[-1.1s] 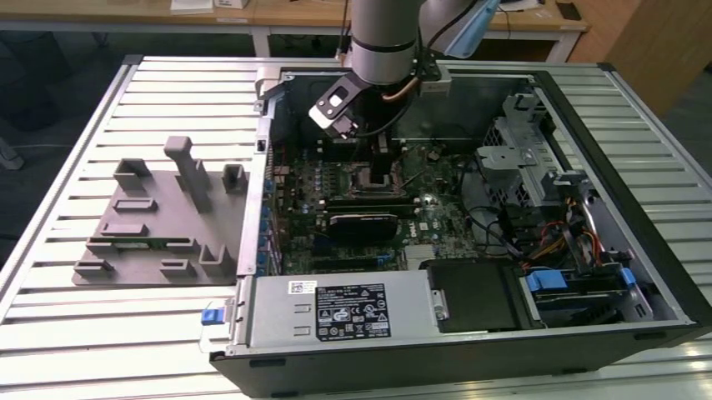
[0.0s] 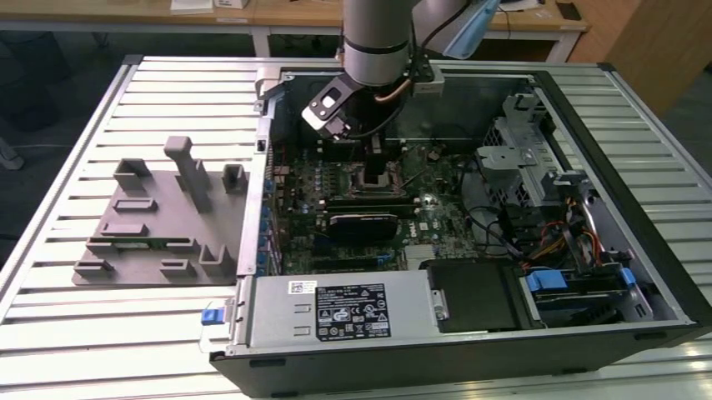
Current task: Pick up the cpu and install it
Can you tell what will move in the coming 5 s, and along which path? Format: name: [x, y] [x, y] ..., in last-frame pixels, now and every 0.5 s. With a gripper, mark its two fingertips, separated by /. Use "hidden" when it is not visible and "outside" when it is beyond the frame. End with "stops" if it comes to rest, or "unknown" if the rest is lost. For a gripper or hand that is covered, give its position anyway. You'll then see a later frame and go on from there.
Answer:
gripper: [368, 186]/[365, 162] [362, 184]/[359, 161] [356, 183]/[354, 159] [352, 182]/[350, 159] [351, 182]/[349, 158] [351, 180]/[349, 156] [353, 179]/[351, 155] [361, 179]/[359, 155] [369, 179]/[366, 155] stops

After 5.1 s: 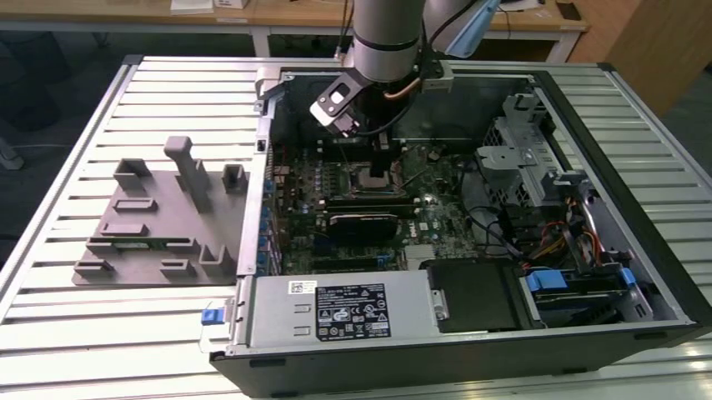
gripper: [374, 180]/[371, 156] [374, 178]/[372, 159] [373, 174]/[372, 164] [373, 169]/[373, 169] [373, 169]/[373, 169] [373, 165]/[373, 165] [374, 163]/[374, 162] stops

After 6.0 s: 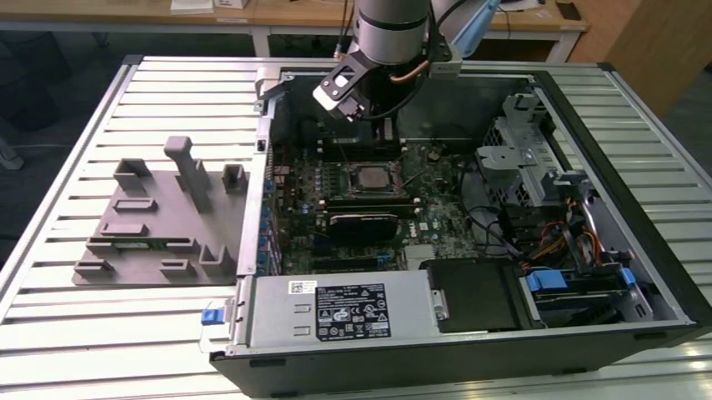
gripper: [377, 160]/[377, 159] [377, 157]/[377, 157] [377, 155]/[377, 155] [378, 155]/[378, 155] [381, 155]/[380, 155] [384, 155]/[384, 155] [388, 155]/[388, 155] [392, 155]/[392, 155] [398, 155]/[398, 154] [405, 155]/[405, 154] [412, 155]/[412, 154]

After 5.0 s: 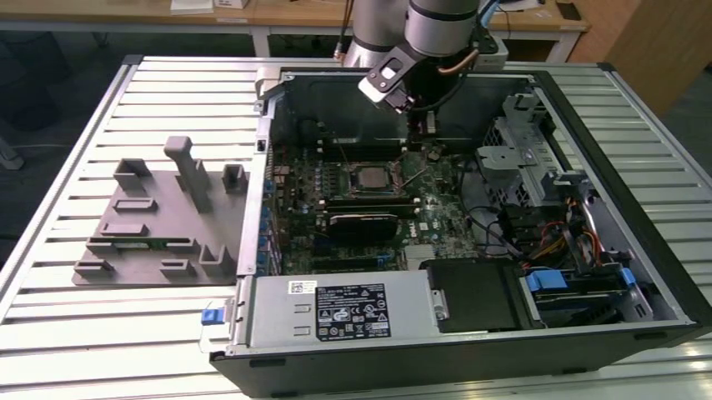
metal CPU socket load plate: [412, 166] [412, 166] [412, 166] [412, 166] [412, 166] [412, 166] [412, 166] [412, 166] [408, 167] [398, 169] [389, 172]
gripper: [412, 155]/[412, 154] [414, 154]/[414, 154] [419, 153]/[419, 153] [426, 153]/[426, 153] [428, 154]/[428, 154] [430, 156]/[430, 155] [429, 159]/[429, 159] [428, 162]/[428, 162] [426, 162]/[426, 162] [415, 162]/[415, 162] [403, 162]/[403, 162]

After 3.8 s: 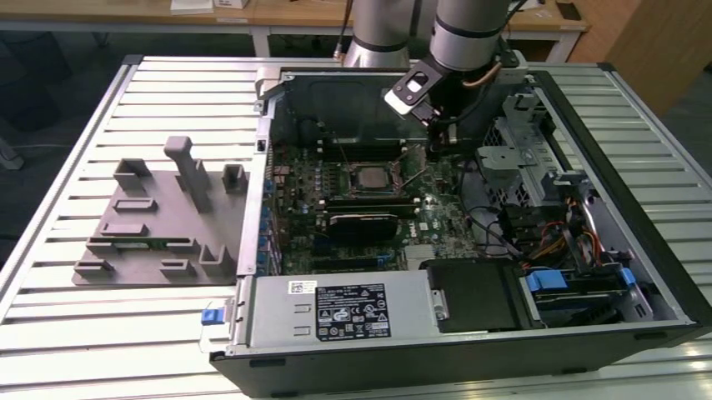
metal CPU socket load plate: [412, 166] [402, 168] [393, 171] [383, 174] [374, 177] stops
gripper: [428, 162]/[428, 162] [420, 162]/[420, 162] [407, 162]/[407, 162] [399, 162]/[399, 162] [396, 162]/[396, 162] [394, 163]/[394, 162] [389, 164]/[389, 163] [386, 168]/[386, 167] [381, 170]/[381, 170] stops

